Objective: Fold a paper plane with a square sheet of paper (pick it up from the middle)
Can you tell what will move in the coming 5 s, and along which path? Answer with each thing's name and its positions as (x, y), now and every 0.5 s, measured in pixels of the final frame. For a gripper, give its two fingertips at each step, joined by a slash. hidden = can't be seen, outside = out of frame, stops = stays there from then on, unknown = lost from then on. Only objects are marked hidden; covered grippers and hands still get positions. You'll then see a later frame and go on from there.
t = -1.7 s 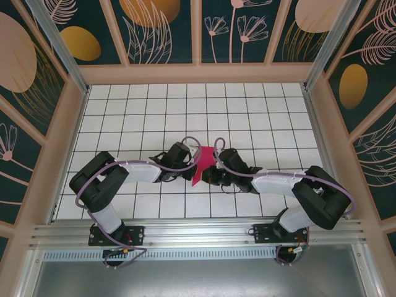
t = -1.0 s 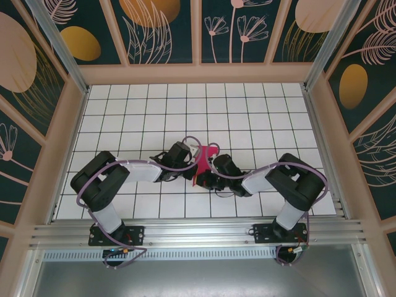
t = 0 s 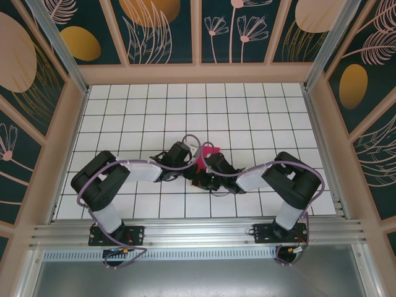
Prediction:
robot's left gripper: (195, 169)/(196, 169) (195, 169)/(196, 169) (194, 167)/(195, 168) (194, 167)/(195, 168) (194, 167)/(194, 167) (194, 167)/(194, 167) (194, 167)/(195, 167) (194, 167)/(195, 167) (194, 167)/(195, 167) (193, 167)/(195, 168) (191, 154)/(195, 155)
robot's right gripper: (192, 182)/(193, 182) (191, 182)/(191, 182) (188, 183)/(189, 183) (195, 172)/(195, 172) (196, 176)/(197, 176) (200, 169)/(200, 169) (202, 170)/(203, 170) (209, 166)/(210, 166) (212, 160)/(213, 161) (214, 162)/(214, 163) (205, 155)/(207, 155)

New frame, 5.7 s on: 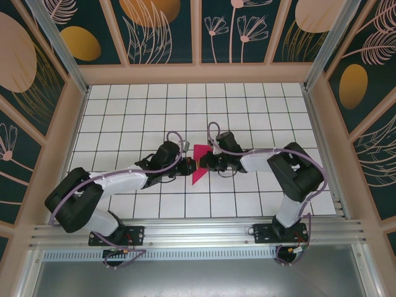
robot's left gripper: (196, 166)/(197, 166) (202, 170)/(203, 170) (201, 173)/(202, 173) (202, 174)/(202, 174) (197, 173)/(198, 173) (197, 173)/(198, 173) (203, 172)/(204, 172) (201, 177)/(201, 177) (199, 178)/(200, 178) (194, 181)/(195, 181) (198, 174)/(198, 173)

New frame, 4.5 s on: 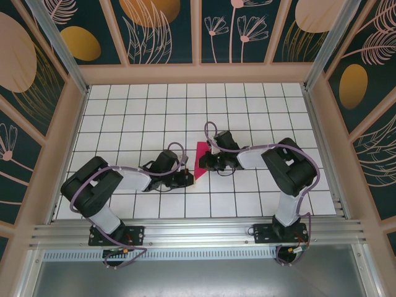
red folded paper: (206, 158) (206, 158) (206, 158) (206, 158) (207, 157) (207, 157) (206, 159) (203, 165) (200, 170) stops
robot's left gripper: (194, 182)/(194, 182) (199, 171)/(199, 171) (196, 174)/(197, 174) (196, 173)/(197, 173) (196, 173)/(197, 173) (196, 173)/(197, 173) (196, 174)/(196, 174) (192, 176)/(193, 175) (192, 171)/(194, 171) stops
robot's right gripper: (199, 166)/(200, 166) (198, 166)/(200, 166) (198, 165)/(200, 166) (201, 161)/(202, 161) (205, 165)/(207, 166) (213, 160)/(214, 160) (216, 157)/(218, 158) (202, 159)/(204, 159) (197, 165)/(200, 165) (209, 163)/(216, 165) (205, 169)/(212, 172)

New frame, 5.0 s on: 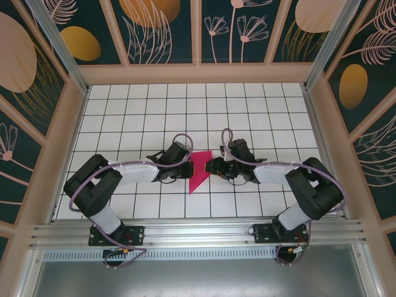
robot's left gripper: (191, 171)/(192, 171) (191, 172)/(192, 172) (186, 171)/(192, 171) (190, 182)/(199, 183) (192, 180)/(199, 181) (193, 181)/(200, 182) (192, 181)/(197, 182) (193, 182)/(194, 182) (184, 183)/(185, 183) stops
robot's right gripper: (205, 169)/(212, 172) (200, 169)/(205, 171) (201, 168)/(202, 169) (202, 167)/(203, 167) (202, 167)/(203, 167) (202, 167)/(203, 167) (202, 166)/(203, 166) (201, 166)/(204, 167) (204, 155)/(210, 158) (199, 163)/(200, 164) (197, 163)/(197, 164)

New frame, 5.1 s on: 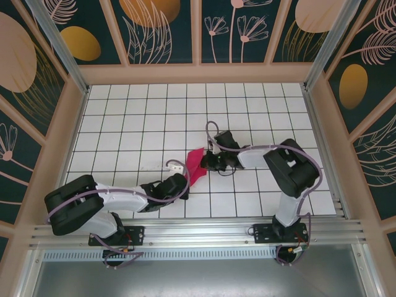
red folded paper: (196, 167) (209, 169) (209, 170) (206, 170) (205, 171) (205, 171) (204, 171) (204, 171) (203, 171) (202, 172) (200, 173)
robot's left gripper: (187, 183)/(187, 183) (198, 182)/(199, 183) (198, 184)/(198, 184) (197, 184)/(197, 184) (197, 185)/(197, 185) (196, 184)/(196, 184) (197, 183)/(197, 183) (197, 184)/(197, 184) (196, 186)/(196, 186) (194, 186)/(194, 186) (193, 187)/(193, 187)
robot's right gripper: (201, 166)/(202, 166) (220, 164)/(223, 165) (212, 166)/(216, 168) (204, 169)/(207, 170) (199, 166)/(201, 167) (201, 163)/(211, 167) (201, 166)/(205, 168) (202, 165)/(207, 167) (204, 159)/(208, 160) (198, 170)/(199, 170) (195, 174)/(197, 174)

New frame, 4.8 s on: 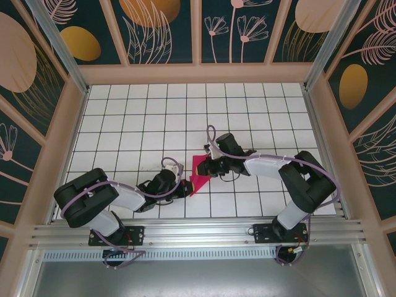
robot's right gripper: (196, 173)/(198, 173) (194, 173)/(196, 173) (194, 173)/(196, 174) (193, 173)/(195, 173) (193, 173)/(195, 174) (192, 172)/(195, 173) (192, 165)/(195, 165) (191, 170)/(194, 170) stops

